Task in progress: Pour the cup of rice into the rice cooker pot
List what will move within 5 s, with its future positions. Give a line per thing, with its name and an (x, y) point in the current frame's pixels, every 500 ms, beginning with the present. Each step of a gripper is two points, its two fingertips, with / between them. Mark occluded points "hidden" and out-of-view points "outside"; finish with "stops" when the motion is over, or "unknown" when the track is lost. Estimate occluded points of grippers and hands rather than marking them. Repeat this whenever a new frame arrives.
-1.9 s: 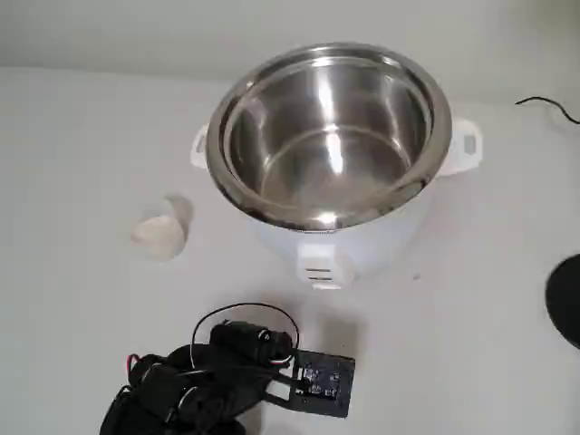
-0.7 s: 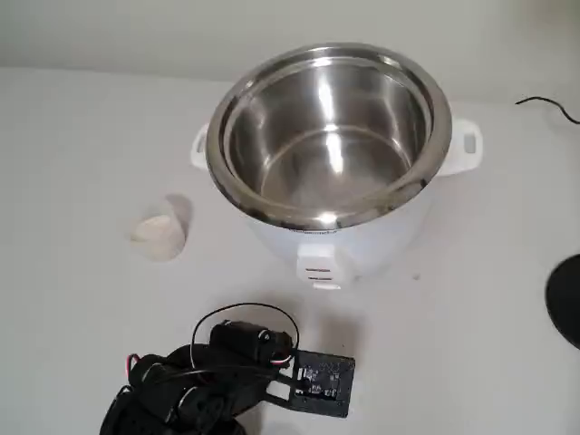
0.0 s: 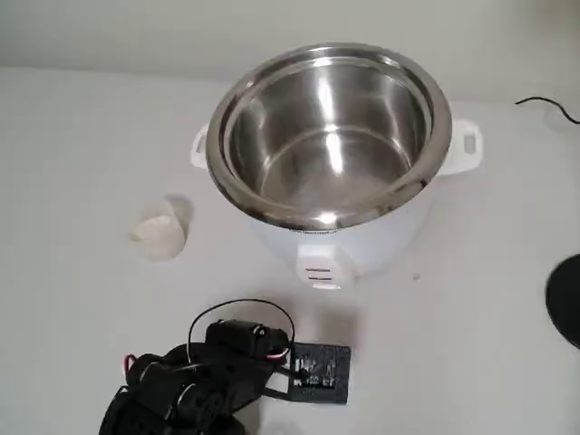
translucent plastic cup: (156, 230) (156, 230) (156, 230) (156, 230) (156, 230) (156, 230) (156, 230) (156, 227) (154, 220) (155, 218) (146, 188)
white rice: (159, 237) (159, 237) (159, 237) (159, 237) (159, 237) hidden hidden hidden (156, 223) (158, 221) (148, 192)
black robot gripper: (259, 342)/(264, 353) (178, 274)/(203, 286) (159, 271)/(205, 268) (141, 269)/(206, 250) (122, 266)/(208, 232) (120, 265)/(196, 227) (117, 260)/(190, 216) (116, 252)/(187, 205) (128, 234)/(182, 202) (132, 229)/(182, 203) (121, 199)/(173, 174)

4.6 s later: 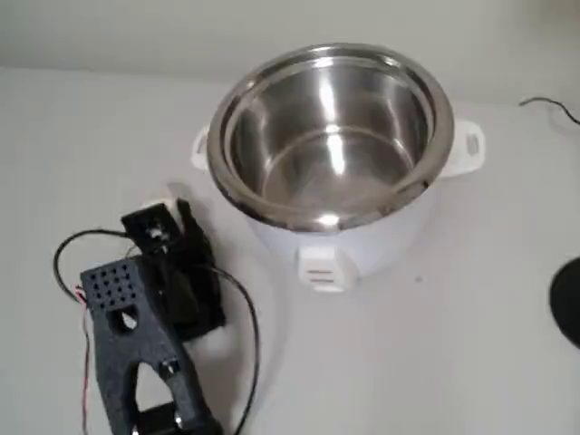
translucent plastic cup: (156, 217) (143, 181) (130, 144) (125, 99) (177, 37) (233, 40) (271, 54) (262, 60) (195, 48) (108, 92) (128, 188)
white rice: (159, 220) (145, 185) (131, 150) (125, 107) (178, 44) (234, 45) (289, 85) (326, 132) (334, 157) (337, 167) (337, 167)
black robot gripper: (132, 229)/(182, 203) (118, 192)/(170, 166) (104, 154)/(159, 130) (97, 107)/(158, 84) (143, 31)/(217, 29) (208, 9)/(246, 62) (261, 12)/(264, 87) (257, 19)/(252, 92) (176, 10)/(203, 76) (67, 80)/(148, 107) (93, 190)/(162, 185)

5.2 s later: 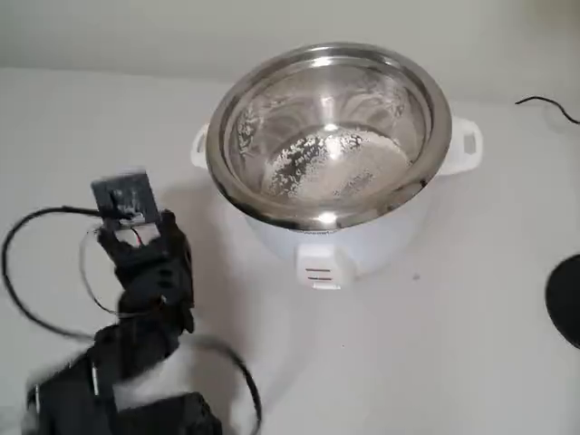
translucent plastic cup: (136, 227) (158, 223) (175, 223) (181, 229) (180, 231) stops
black robot gripper: (103, 235)/(168, 216) (129, 235)/(188, 212) (147, 243)/(209, 215) (148, 258)/(220, 223) (144, 257)/(215, 223) (145, 255)/(216, 221) (147, 258)/(224, 232) (157, 252)/(238, 245) (172, 237)/(253, 260) (174, 224)/(248, 266) (182, 218)/(242, 271)

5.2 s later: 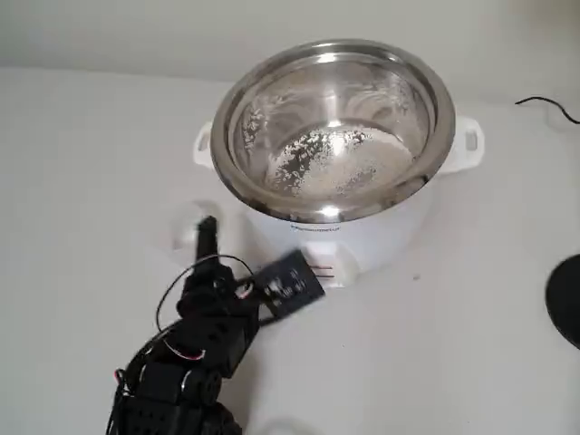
black robot gripper: (208, 222)/(246, 283) (250, 315)/(258, 332) (273, 351)/(275, 362) (276, 354)/(279, 365) (279, 358)/(281, 368) (275, 355)/(277, 366) (273, 352)/(276, 363) (277, 355)/(279, 365) stops

